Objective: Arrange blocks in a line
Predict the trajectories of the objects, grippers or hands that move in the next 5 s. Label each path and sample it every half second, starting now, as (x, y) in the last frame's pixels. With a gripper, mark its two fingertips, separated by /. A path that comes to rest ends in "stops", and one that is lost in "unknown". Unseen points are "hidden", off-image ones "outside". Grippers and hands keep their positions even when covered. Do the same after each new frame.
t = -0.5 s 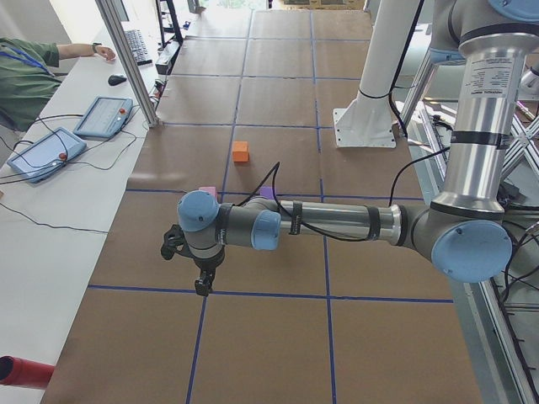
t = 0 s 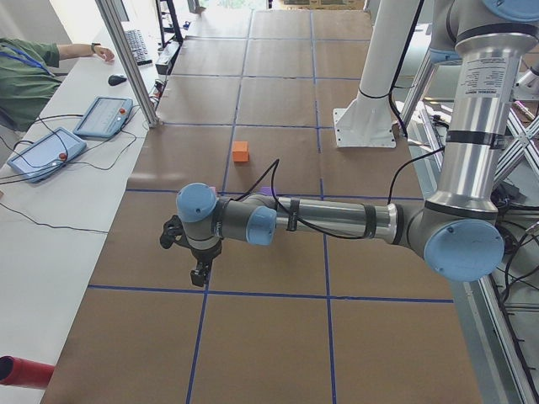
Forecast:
orange block: (240, 151) (240, 151) (240, 151) (240, 151) (240, 151) (240, 153) (238, 164) (236, 176) (237, 187) (238, 194) (238, 196)
robot gripper: (198, 285)/(202, 274) (213, 228)/(216, 218) (227, 170)/(229, 162) (234, 159)/(235, 150) (239, 158)/(240, 149) (244, 159)/(244, 149) (241, 171)/(241, 161) (238, 183)/(238, 173) (238, 196)/(238, 184) (233, 202)/(234, 191) (222, 203)/(225, 193)

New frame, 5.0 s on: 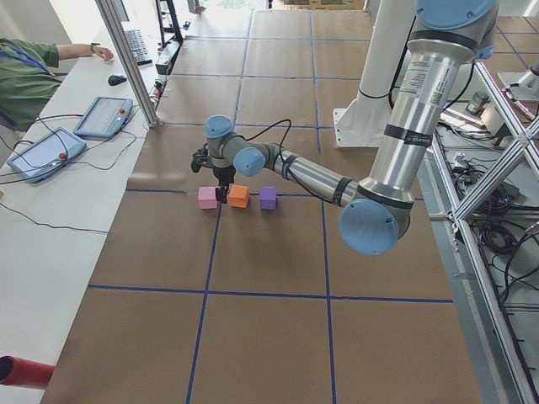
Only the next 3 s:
robot gripper: (221, 203)/(224, 193) (210, 249)/(214, 239) (201, 292)/(206, 281) (212, 296)/(216, 285) stops

